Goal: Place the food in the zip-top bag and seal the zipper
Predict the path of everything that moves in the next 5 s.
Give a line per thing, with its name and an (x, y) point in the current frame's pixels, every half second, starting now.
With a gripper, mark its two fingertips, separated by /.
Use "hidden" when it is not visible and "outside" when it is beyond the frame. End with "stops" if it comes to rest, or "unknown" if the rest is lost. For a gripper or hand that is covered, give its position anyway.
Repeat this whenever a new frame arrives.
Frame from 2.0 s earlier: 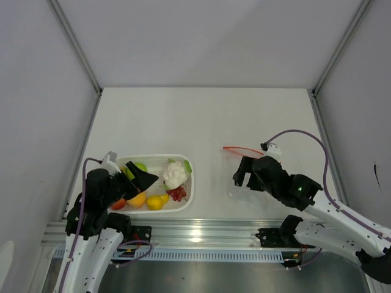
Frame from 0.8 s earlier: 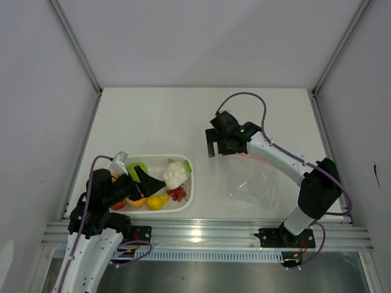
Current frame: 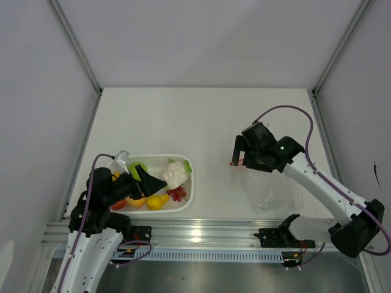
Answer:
clear zip-top bag with orange zipper: (268, 184) (268, 184) (268, 184) (269, 186) (274, 191) (275, 191) (276, 193) (277, 194) (276, 194) (274, 194) (270, 193)
robot's left gripper: (154, 186)/(166, 182) (155, 185)/(167, 182) (157, 186)/(168, 184) (158, 186)/(169, 184) (158, 186)/(169, 184) (158, 185)/(169, 184) (159, 186)/(170, 184) (162, 186)/(171, 185) stops
robot's right gripper: (234, 162)/(257, 167) (229, 134)/(246, 141) (243, 148)/(260, 155) (248, 163)/(266, 166) (253, 167)/(257, 167) (243, 164)/(263, 167) (250, 175)/(265, 175) (265, 183)/(265, 183) (243, 174)/(265, 174) (235, 185)/(255, 181) (249, 180)/(249, 180)

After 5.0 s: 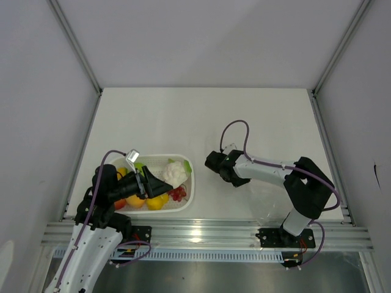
clear zip-top bag with orange zipper: (270, 193) (248, 183) (225, 190) (218, 198) (216, 201) (219, 200) (223, 197) (212, 187) (209, 185) (212, 185) (221, 183)
robot's left gripper: (164, 187)/(172, 186) (162, 186)/(171, 183) (169, 186)/(177, 177) (179, 188)/(187, 179) (187, 184)/(189, 181) (192, 182)/(192, 182) (199, 178)/(199, 178) (197, 171)/(197, 171) (202, 174)/(202, 174) (201, 173)/(201, 173) (196, 178)/(203, 181)
robot's right gripper: (248, 180)/(248, 180) (220, 165)/(220, 165) (206, 182)/(206, 182) (198, 190)/(198, 190) (197, 192)/(197, 192) (194, 194)/(207, 179) (201, 159)/(224, 159) (215, 168)/(232, 173) (213, 171)/(228, 178) (225, 173)/(232, 176) (236, 165)/(236, 165)

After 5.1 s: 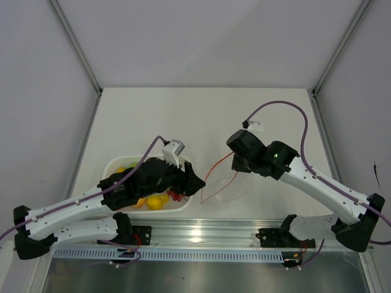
clear zip-top bag with orange zipper: (222, 183) (227, 183) (229, 183) (229, 184) (224, 185) (220, 181) (223, 174) (231, 177) (236, 181) stops
robot's left gripper: (192, 177)/(205, 183) (167, 168)/(188, 175) (191, 161)/(209, 174) (205, 172)/(221, 183) (216, 178)/(216, 178) (213, 173)/(213, 173) (202, 176)/(202, 176) (212, 183)/(213, 183) (198, 171)/(217, 179) (168, 172)/(189, 179) (162, 176)/(183, 183)
robot's right gripper: (236, 163)/(236, 163) (238, 161)/(238, 161) (229, 161)/(229, 161) (226, 161)/(226, 161) (222, 167)/(231, 166) (223, 177)/(224, 177) (250, 171)/(250, 171) (250, 174)/(250, 174) (245, 178)/(245, 178) (239, 178)/(239, 178) (240, 177)/(240, 177)

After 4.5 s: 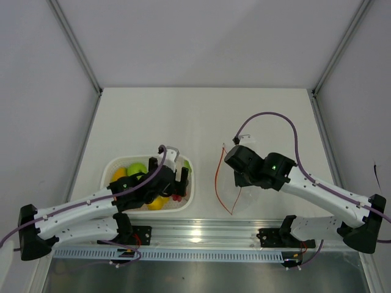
clear zip-top bag with orange zipper: (235, 183) (238, 182) (238, 181) (237, 181) (237, 180) (232, 176) (229, 175) (228, 177) (224, 177) (219, 178) (215, 178)
white cauliflower with green leaves: (177, 174) (177, 174) (175, 170) (172, 163) (169, 156) (193, 162) (202, 170) (203, 175) (203, 176) (211, 178) (220, 179)
robot's left gripper: (166, 174)/(187, 181) (162, 176)/(183, 183) (165, 172)/(185, 178) (166, 175)/(170, 175) (166, 161)/(167, 161) (189, 169)/(191, 169) (200, 176)/(202, 175) (199, 180)/(202, 178) (201, 183)/(204, 181) (198, 185)/(209, 178) (190, 175)/(205, 174)
robot's right gripper: (239, 178)/(239, 178) (240, 177)/(240, 177) (240, 177)/(240, 177) (239, 177)/(239, 177) (238, 177)/(238, 177) (231, 170)/(231, 170) (228, 168)/(228, 168) (219, 171)/(219, 171) (214, 176)/(214, 176) (212, 176)/(212, 176) (211, 170)/(211, 170)

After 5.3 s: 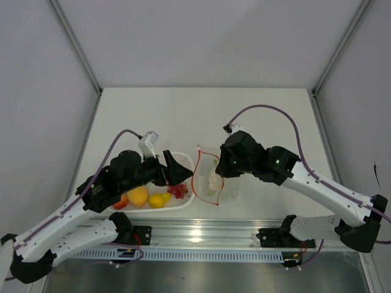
clear zip-top bag with orange zipper: (216, 176) (221, 176) (224, 176) (224, 176) (223, 176) (222, 175) (220, 174) (216, 174) (211, 175) (205, 173) (208, 171)
white cauliflower with green leaves: (218, 178) (221, 177) (222, 176) (222, 176) (222, 176) (221, 176) (220, 176) (218, 177) (216, 178) (208, 174) (210, 173)
bunch of red grapes: (176, 186) (176, 186) (176, 186) (176, 186) (175, 184) (171, 177) (168, 164) (177, 155) (192, 157) (196, 161) (203, 172)
robot's left gripper: (177, 172)/(192, 172) (158, 180)/(178, 173) (164, 184)/(183, 176) (164, 189)/(183, 180) (172, 185)/(179, 181) (173, 178)/(175, 177) (166, 162)/(168, 162) (176, 153)/(177, 153) (195, 155)/(196, 154) (197, 160)/(199, 160) (204, 171)/(206, 171)
robot's right gripper: (217, 170)/(217, 170) (233, 171)/(233, 171) (234, 172)/(234, 172) (235, 172)/(235, 172) (234, 173)/(234, 173) (232, 172)/(232, 172) (226, 168)/(226, 168) (217, 166)/(217, 166) (209, 163)/(209, 163) (209, 157)/(209, 157) (210, 154)/(210, 154)

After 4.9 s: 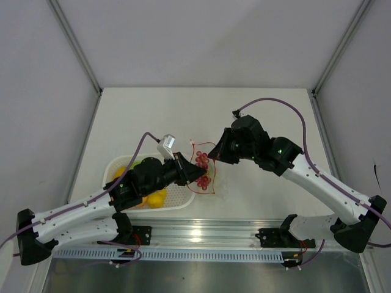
clear zip-top bag with orange zipper: (207, 171) (211, 172) (213, 173) (217, 176) (226, 171) (236, 177) (235, 170) (236, 176) (230, 176) stops
white cauliflower with green leaves: (210, 173) (214, 175) (217, 175) (222, 181) (217, 181) (240, 185) (236, 172) (244, 182) (239, 183) stops
bunch of red grapes: (202, 170) (206, 178) (206, 177) (210, 181) (222, 181) (233, 187) (227, 185) (231, 188) (225, 189) stops
robot's left gripper: (204, 170)/(205, 170) (199, 181)/(212, 181) (184, 170)/(201, 172) (189, 177)/(202, 179) (226, 163)/(226, 163) (216, 183)/(216, 183) (220, 169)/(220, 169) (215, 179)/(215, 179) (188, 167)/(208, 170) (137, 179)/(159, 172) (128, 200)/(148, 188)
robot's right gripper: (209, 155)/(209, 155) (212, 154)/(212, 154) (215, 156)/(215, 156) (220, 158)/(220, 158) (240, 160)/(240, 160) (248, 170)/(248, 170) (252, 158)/(252, 158) (249, 166)/(249, 166) (235, 163)/(235, 163) stops

